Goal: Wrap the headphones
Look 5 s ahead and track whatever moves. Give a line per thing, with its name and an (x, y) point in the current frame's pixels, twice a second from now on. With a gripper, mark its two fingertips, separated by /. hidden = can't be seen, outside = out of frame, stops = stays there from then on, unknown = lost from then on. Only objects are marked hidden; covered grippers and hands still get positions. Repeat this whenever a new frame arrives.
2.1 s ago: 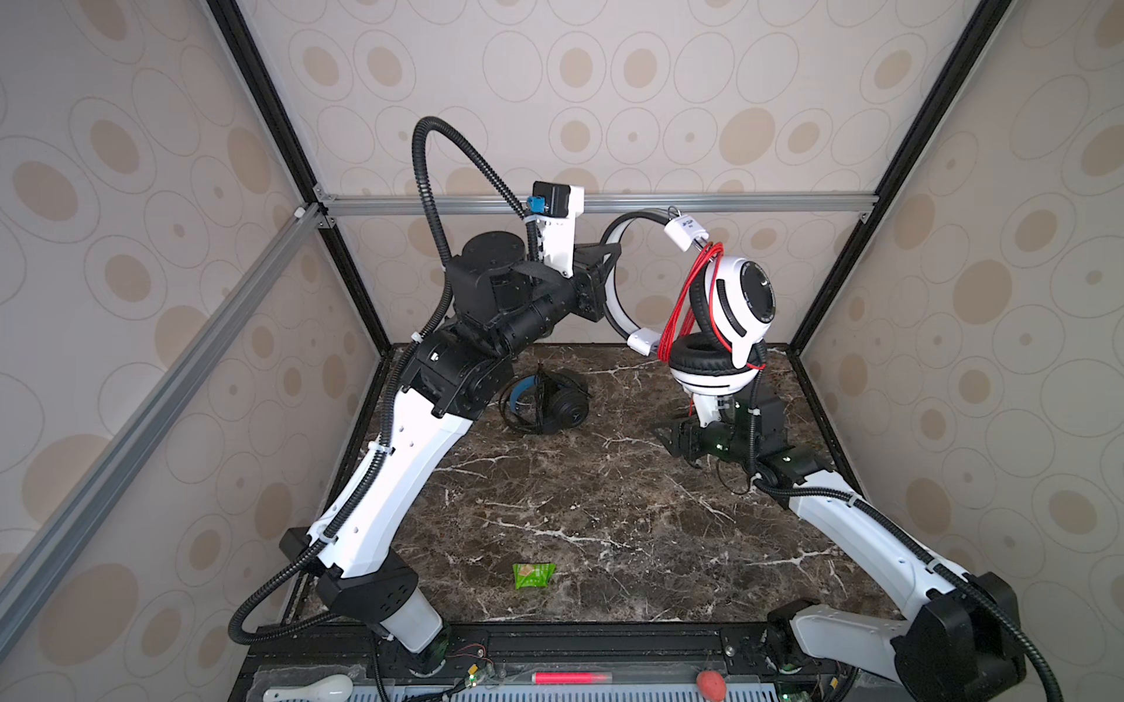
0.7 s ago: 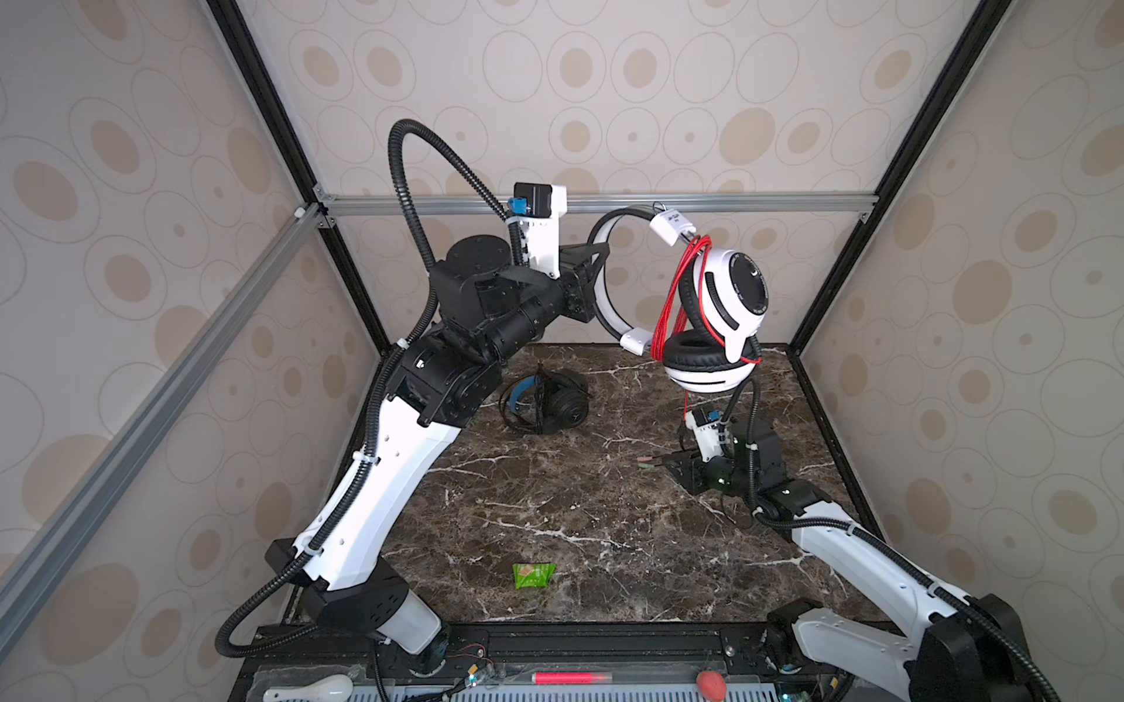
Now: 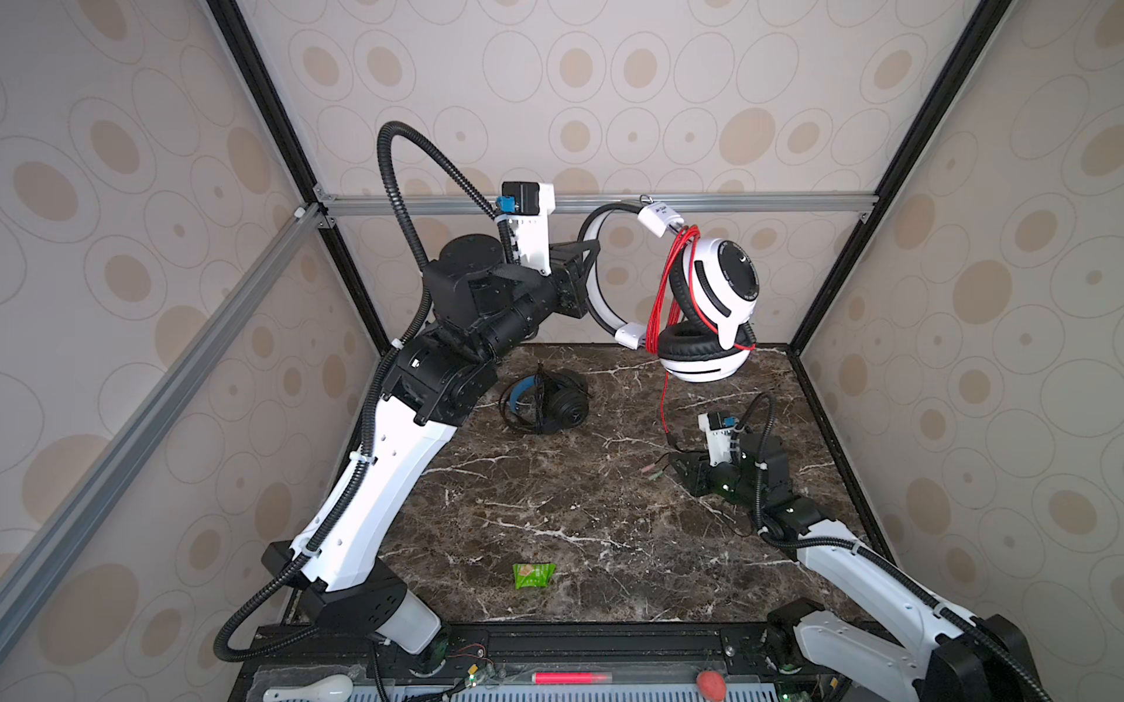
white headphones with red cable: (676, 295) (676, 295) (673, 290) (673, 283) (676, 281) (680, 283) (680, 283) (680, 282) (674, 278) (668, 273) (651, 262)
left gripper: (599, 242)/(595, 253) (599, 242)/(595, 253) (596, 240)/(593, 251) (597, 233)/(594, 244) (602, 231)/(598, 241) (606, 232)/(602, 242) (606, 233)/(602, 244) (607, 235)/(603, 245) (602, 233)/(599, 244) (597, 233)/(594, 244) (578, 233)/(577, 244)
right gripper: (669, 453)/(666, 470) (667, 449)/(671, 474) (662, 450)/(667, 472) (675, 457)/(667, 472) (684, 461)/(662, 479) (671, 456)/(646, 484) (664, 462)/(641, 490) (642, 448)/(622, 471) (632, 449)/(617, 467) (626, 454)/(621, 462) (630, 458)/(626, 466)

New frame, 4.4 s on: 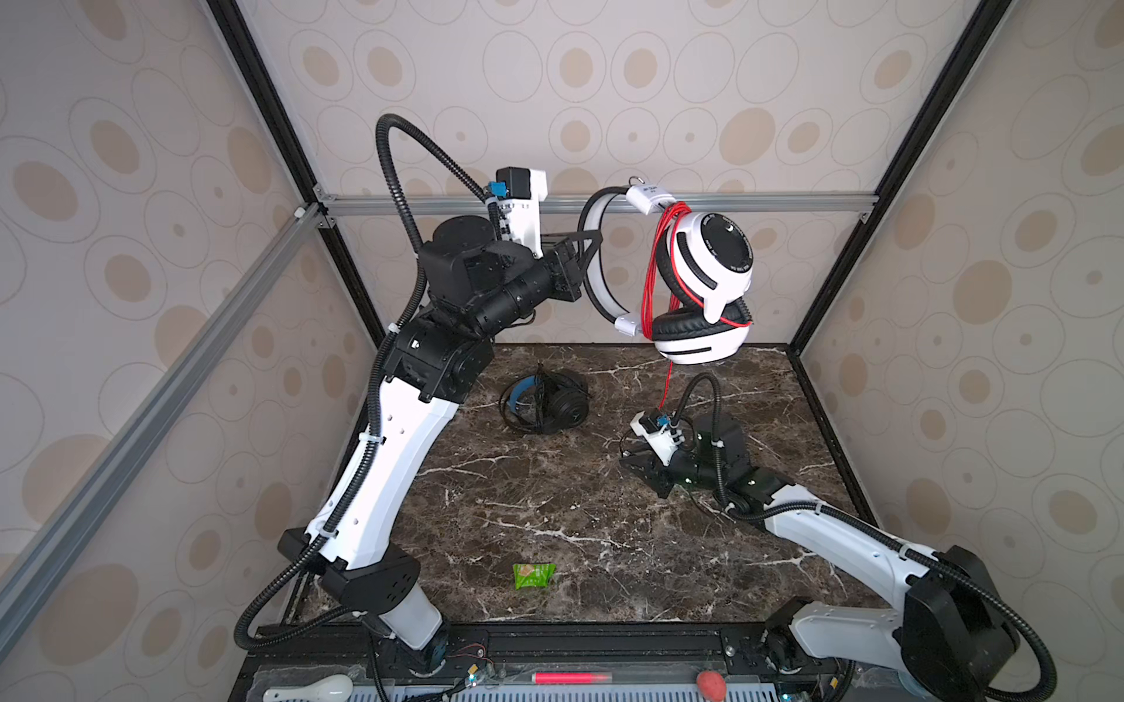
white headphones with red cable: (671, 276) (654, 264) (637, 253) (617, 244) (592, 241) (584, 277) (584, 339) (585, 400) (595, 434) (599, 449) (602, 446)
left gripper: (601, 233)/(597, 244) (582, 233)/(580, 244) (563, 233)/(563, 244) (541, 237)/(544, 246) (515, 245)/(521, 251) (511, 274)/(518, 279) (520, 319)/(527, 324) (529, 363)/(536, 369) (542, 392)/(547, 399) (548, 403)/(552, 410) (552, 396)/(556, 403)
right gripper: (625, 453)/(620, 462) (629, 457)/(625, 465) (633, 461)/(629, 468) (637, 471)/(633, 478) (640, 492)/(637, 497) (639, 463)/(636, 468) (636, 403)/(633, 409) (632, 344)/(630, 349) (642, 324)/(640, 330) (657, 339)/(656, 346) (666, 369)/(665, 376)

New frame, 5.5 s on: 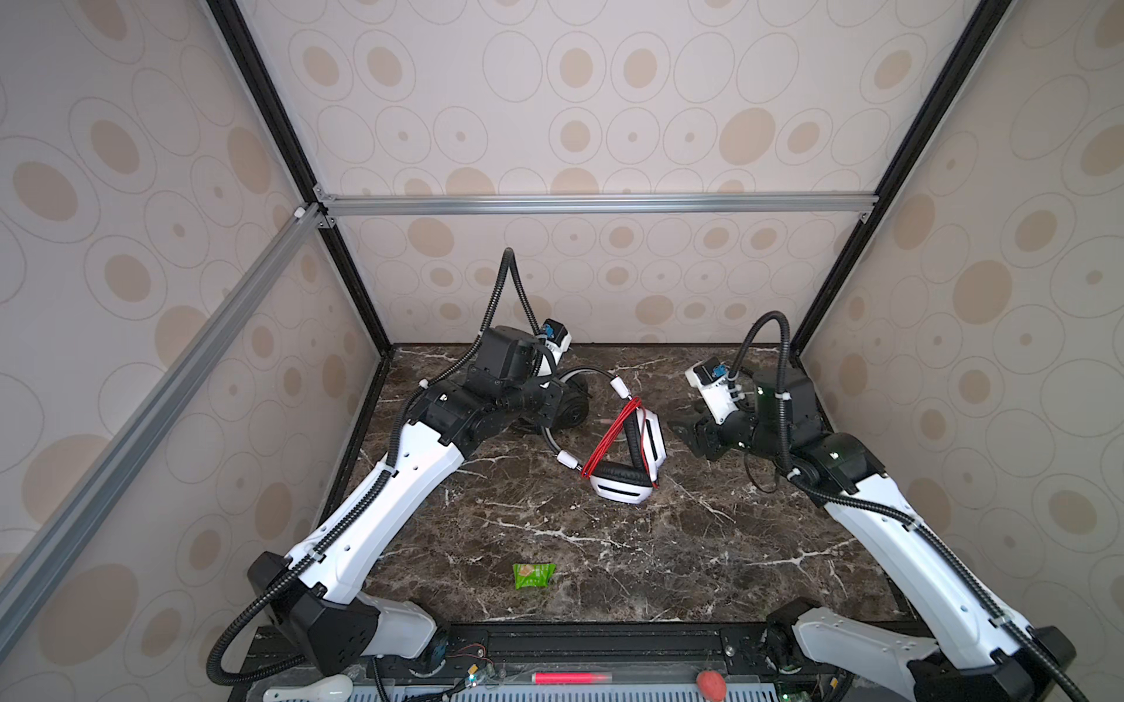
white headphones with red cable: (608, 439) (614, 450) (621, 451) (629, 448) (633, 445) (637, 442) (640, 439) (644, 435) (647, 431) (648, 430) (652, 423)
left gripper: (557, 388)/(560, 395) (561, 394)/(563, 402) (569, 391)/(569, 399) (578, 385)/(576, 394) (582, 382)/(580, 391) (585, 380)/(583, 389) (588, 378)/(586, 387) (591, 373)/(590, 382) (594, 370)/(592, 379) stops
right gripper: (680, 426)/(680, 433) (678, 443)/(678, 450) (678, 455)/(678, 462) (678, 466)/(678, 473) (680, 466)/(680, 473) (683, 463)/(682, 470) (686, 460)/(684, 467) (688, 455)/(686, 462) stops

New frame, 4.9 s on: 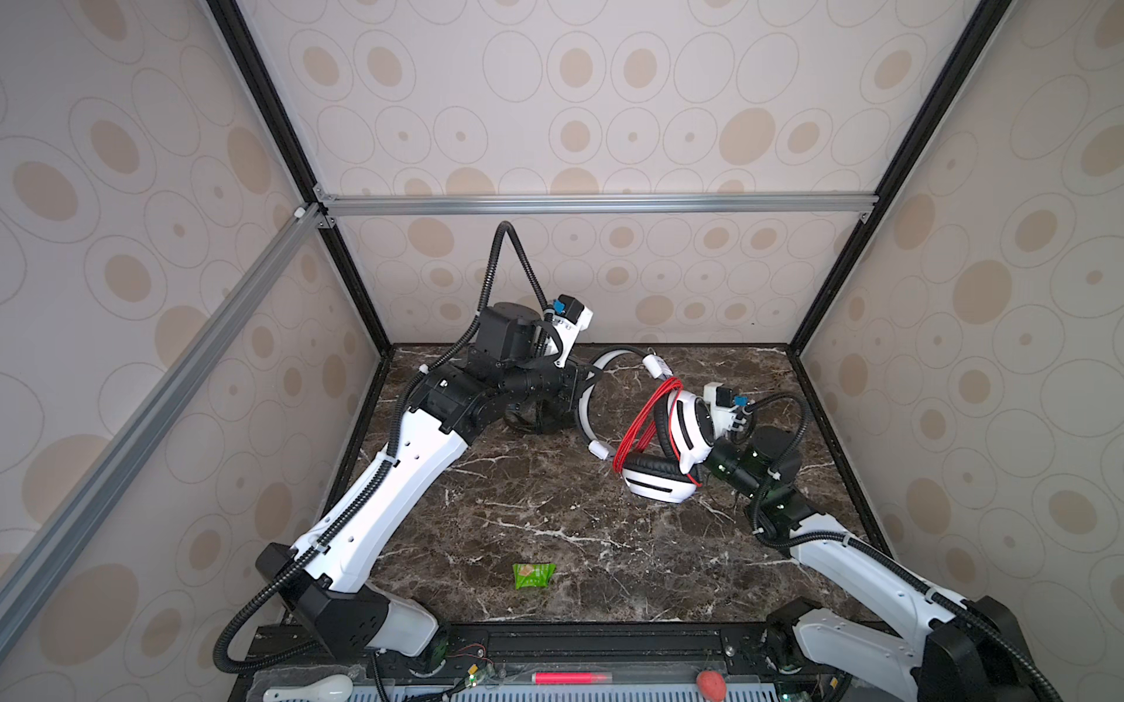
white headphones with red cable: (650, 428) (664, 390) (679, 370) (676, 346) (669, 344) (661, 362) (653, 371) (652, 381) (653, 406) (653, 421) (653, 429)
left gripper: (597, 369)/(595, 377) (601, 344)/(601, 353) (609, 345)/(611, 354) (603, 341)/(608, 348) (604, 339)/(611, 346) (607, 349)/(614, 355) (602, 354)/(609, 359) (602, 357)/(609, 362) (604, 370)/(609, 376) (606, 380)/(609, 387) (601, 381)/(605, 388)
right gripper: (690, 448)/(688, 455) (681, 446)/(680, 453) (666, 430)/(664, 435) (672, 428)/(670, 434) (668, 424)/(665, 429) (655, 412)/(652, 418) (646, 403)/(642, 408) (643, 413)/(640, 419) (647, 435)/(644, 441) (657, 449)/(654, 455) (668, 456)/(664, 461)

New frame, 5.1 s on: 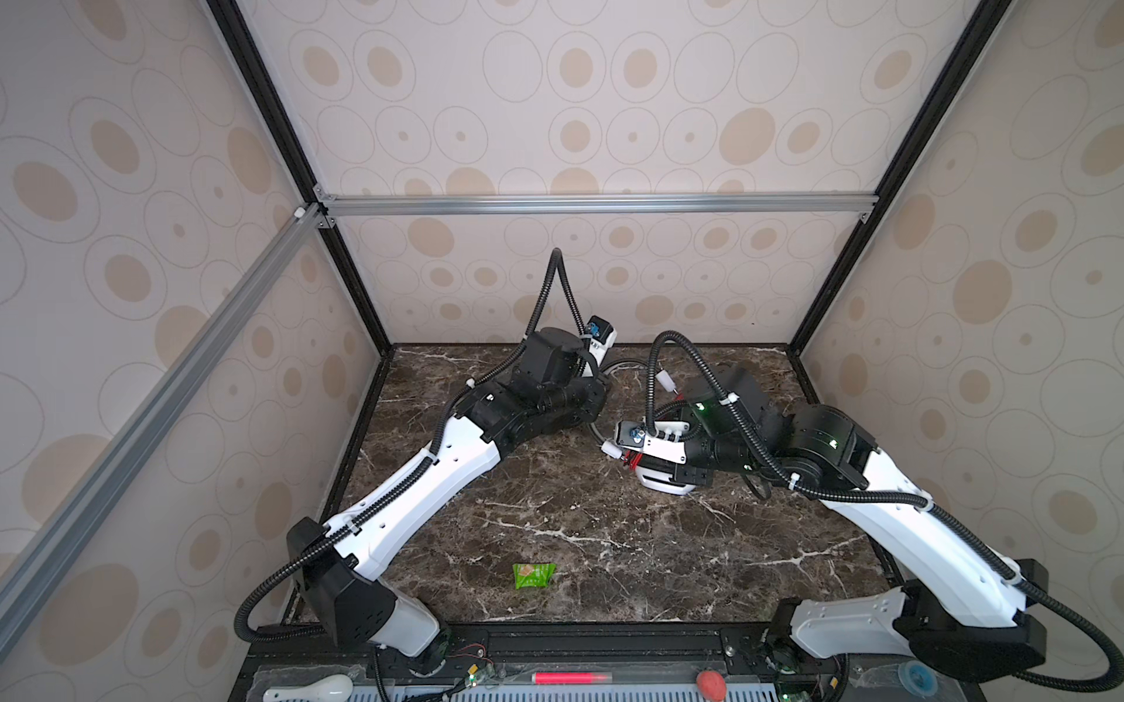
left gripper: (601, 381)/(604, 388) (596, 391)/(600, 398) (601, 391)/(606, 398) (611, 402)/(616, 407) (620, 397)/(625, 402) (611, 398)/(616, 403) (606, 395)/(626, 404) (592, 393)/(615, 402) (486, 421)/(515, 430) (417, 457)/(454, 452) (397, 425)/(459, 413)
right gripper: (669, 456)/(666, 462) (678, 446)/(674, 452) (687, 421)/(683, 428) (694, 397)/(696, 409) (694, 402)/(699, 419) (700, 408)/(705, 430) (704, 413)/(710, 438) (717, 428)/(721, 455) (741, 450)/(740, 473) (735, 457)/(734, 480) (723, 448)/(724, 471)

